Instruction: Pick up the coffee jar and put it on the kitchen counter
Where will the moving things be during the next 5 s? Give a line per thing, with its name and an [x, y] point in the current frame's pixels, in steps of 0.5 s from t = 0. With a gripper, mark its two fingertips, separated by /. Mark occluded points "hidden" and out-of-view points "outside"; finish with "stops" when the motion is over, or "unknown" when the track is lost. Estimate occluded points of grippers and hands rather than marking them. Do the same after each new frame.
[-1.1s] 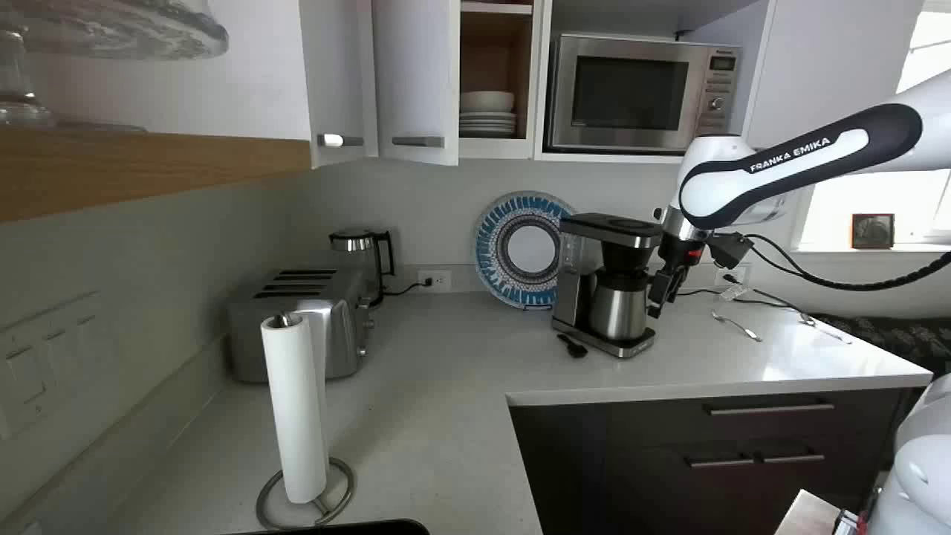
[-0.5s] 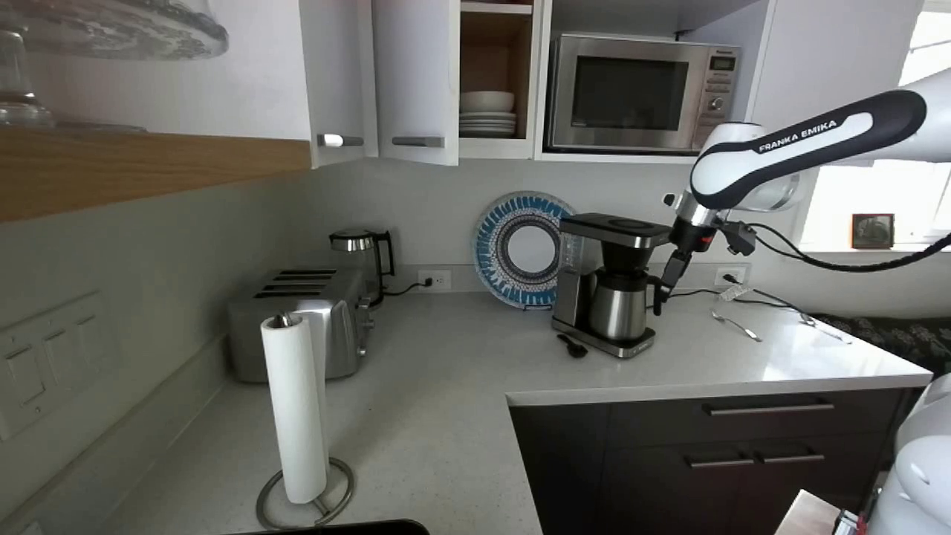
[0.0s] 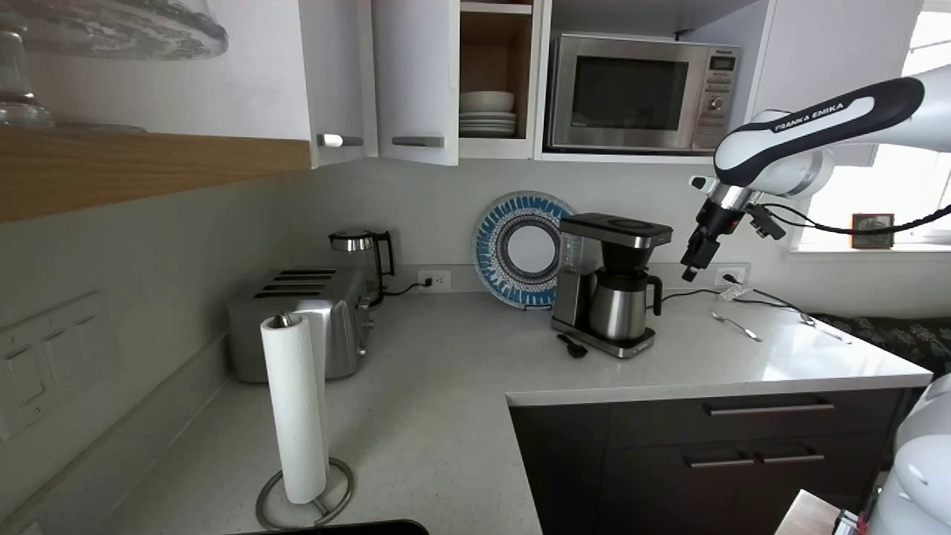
gripper: [685, 265]/[687, 281] [698, 270]/[698, 284] [699, 272]/[698, 286] [690, 267]/[692, 282] [673, 273]/[677, 288] [664, 276]/[669, 290] [658, 279]/[663, 289] [648, 280]/[652, 287] [650, 284]/[652, 286] [652, 284]/[655, 286] [662, 283]/[665, 285]

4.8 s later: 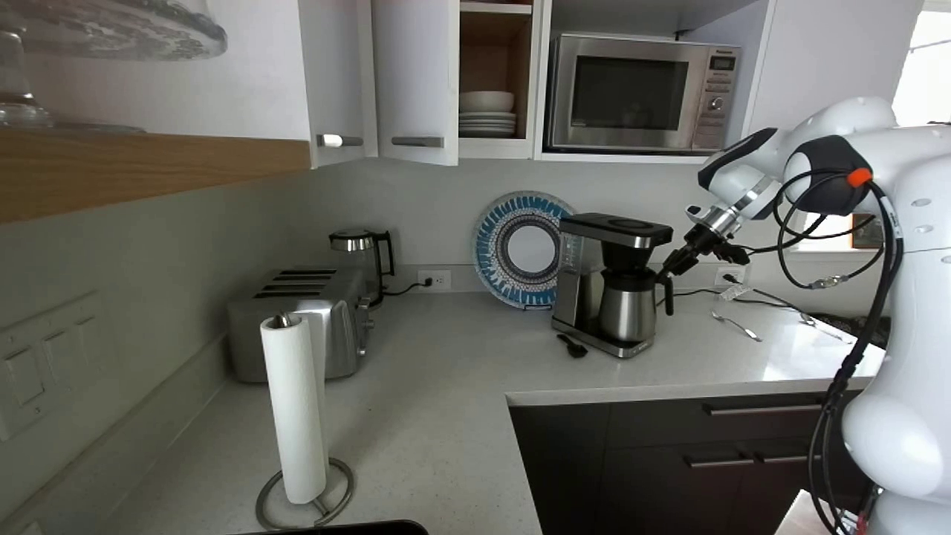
stainless steel coffee carafe: [632, 306] [641, 303] [652, 299] [665, 296] [672, 296] [678, 296] [685, 302] stops
gripper: [658, 282]/[661, 284] [668, 281]/[670, 283] [678, 276]/[680, 277] [677, 267]/[677, 269] [679, 268]/[677, 270] [698, 273]/[695, 274] [717, 287]/[714, 290] [739, 291]/[729, 295] [770, 293]/[754, 296] [803, 277]/[781, 282] [807, 256]/[784, 263]

